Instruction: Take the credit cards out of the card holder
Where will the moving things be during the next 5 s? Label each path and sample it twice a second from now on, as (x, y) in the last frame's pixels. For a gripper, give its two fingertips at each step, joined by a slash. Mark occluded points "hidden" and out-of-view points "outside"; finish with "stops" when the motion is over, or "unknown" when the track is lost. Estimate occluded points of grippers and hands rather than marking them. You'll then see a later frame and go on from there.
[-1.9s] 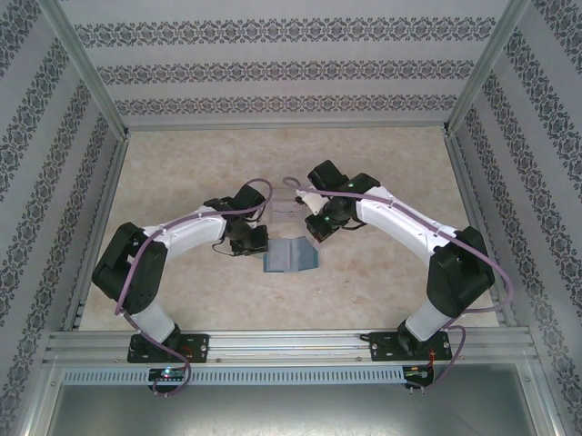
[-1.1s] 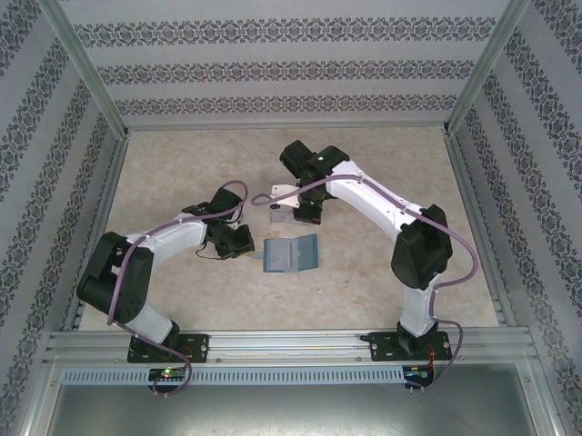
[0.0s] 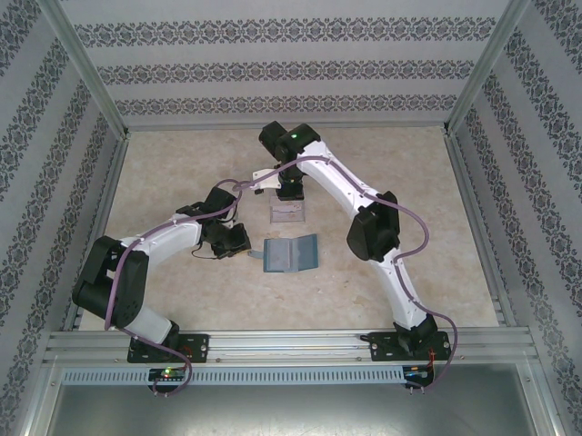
robot's left gripper: (245, 250)/(248, 249) (244, 250)/(246, 249) (243, 251)/(246, 250) (243, 252)/(245, 251) (245, 251)/(247, 250) (248, 244)/(250, 243) (253, 245)/(255, 244) (264, 249)/(264, 249) (265, 255)/(265, 255) stops
robot's right gripper: (287, 197)/(287, 197) (287, 200)/(287, 200) (288, 204)/(288, 204) (289, 204)/(288, 200) (288, 200)/(288, 194) (287, 188)/(290, 182) (294, 204)/(297, 203) (287, 232)/(290, 233) (277, 240)/(279, 241) (272, 249)/(274, 249) (272, 253)/(273, 253)

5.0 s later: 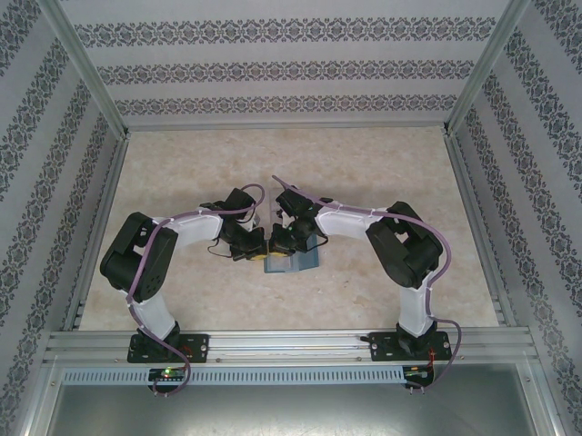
robot's right gripper: (272, 253)/(273, 253) (274, 255)/(276, 256) (276, 255)/(281, 256) (277, 254)/(287, 255) (278, 255)/(292, 255) (278, 255)/(295, 254) (280, 256)/(294, 255) (283, 255)/(291, 255) (286, 252)/(288, 252) (286, 249)/(287, 249) (292, 247)/(292, 247)

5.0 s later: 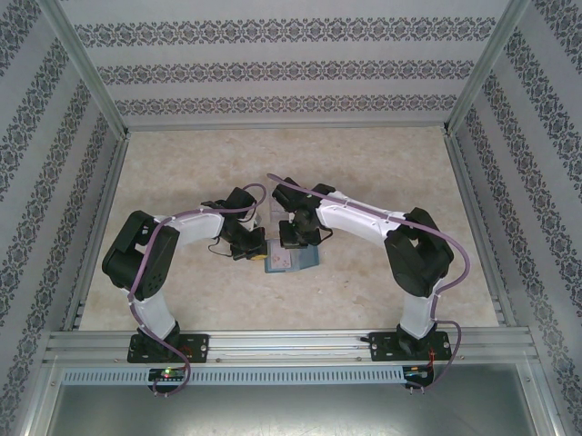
robot's right gripper: (292, 247)/(292, 247) (303, 248)/(304, 248) (308, 250)/(313, 250) (312, 245)/(318, 245) (289, 244)/(294, 245) (288, 250)/(294, 251) (294, 250)/(300, 251) (291, 246)/(296, 247) (288, 245)/(292, 246) (285, 249)/(290, 250) (286, 250)/(291, 251)

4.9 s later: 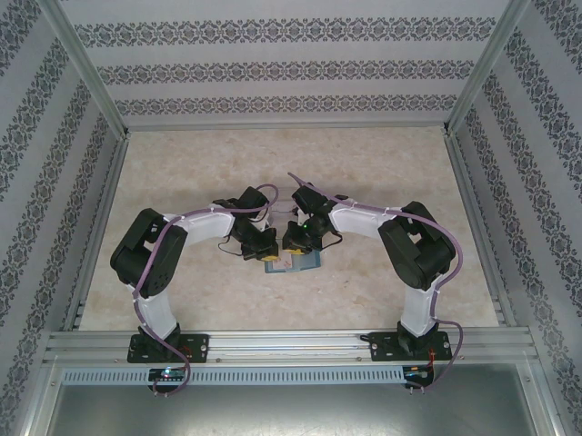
robot's right gripper: (286, 250)/(291, 251) (289, 250)/(294, 251) (287, 249)/(292, 251) (288, 253)/(293, 254) (288, 250)/(294, 252) (289, 247)/(295, 248) (290, 250)/(296, 251) (289, 250)/(294, 253) (289, 250)/(292, 251) (293, 249)/(295, 250) (300, 247)/(301, 248)

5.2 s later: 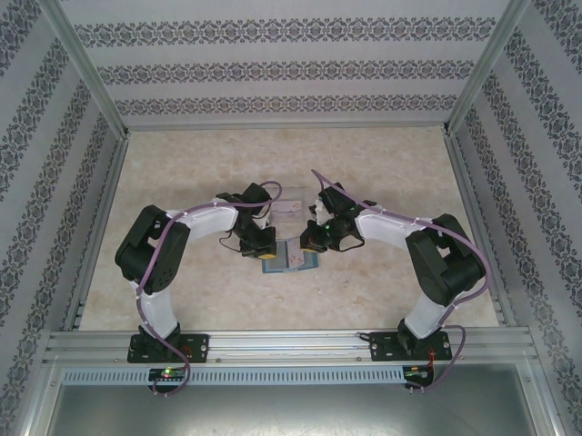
pink patterned card: (296, 253) (298, 250) (302, 242) hidden hidden hidden hidden (288, 205) stops
robot's left gripper: (273, 256)/(274, 256) (271, 254)/(273, 253) (264, 251)/(266, 250) (251, 247)/(253, 247) (243, 256)/(247, 254) (238, 259)/(244, 258) stops
robot's right gripper: (301, 248)/(302, 248) (302, 245)/(303, 245) (305, 231)/(305, 231) (306, 226)/(306, 225) (305, 221)/(305, 220) (292, 204)/(292, 203) (286, 199)/(286, 199) (287, 204)/(287, 204) (286, 208)/(286, 206) (285, 208)/(285, 204) (285, 204)/(285, 198)

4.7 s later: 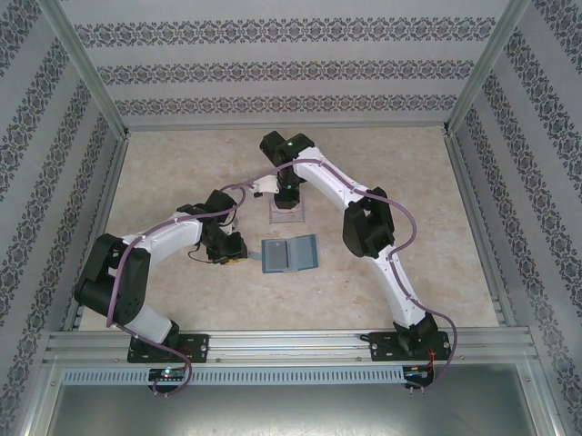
robot's left gripper: (238, 260)/(244, 258) (239, 259)/(244, 258) (245, 249)/(250, 247) (251, 235)/(256, 234) (264, 243)/(266, 242) (265, 255)/(265, 255) stops
robot's right gripper: (285, 206)/(285, 201) (285, 202)/(286, 196) (283, 197)/(287, 192) (289, 207)/(292, 207) (280, 239)/(283, 240) (278, 246)/(280, 247) (271, 251)/(274, 252) (270, 256)/(272, 257) (273, 256)/(276, 257) (277, 256)/(282, 257) (282, 256)/(289, 257)

